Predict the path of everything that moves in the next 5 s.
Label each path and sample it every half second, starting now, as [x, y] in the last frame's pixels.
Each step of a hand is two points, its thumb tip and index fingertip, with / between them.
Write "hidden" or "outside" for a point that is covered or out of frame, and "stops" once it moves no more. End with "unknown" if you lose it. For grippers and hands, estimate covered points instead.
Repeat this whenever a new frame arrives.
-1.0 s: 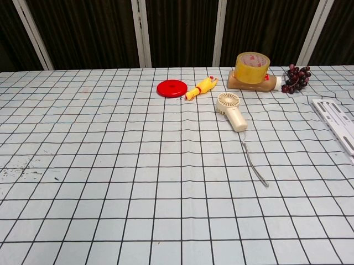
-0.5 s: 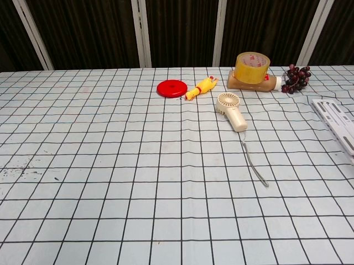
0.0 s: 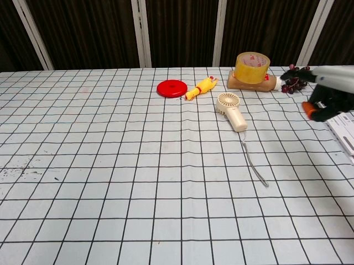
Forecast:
right robot hand: [304, 104]/[281, 78] [266, 117]/[249, 95] [252, 124]/[238, 104] [250, 125]/[237, 105] [248, 125]/[235, 106] [248, 128]/[234, 108] [246, 125]/[232, 106] [246, 127]/[233, 106] [245, 130]/[232, 109] [248, 121]/[234, 99] [255, 85]/[238, 61]

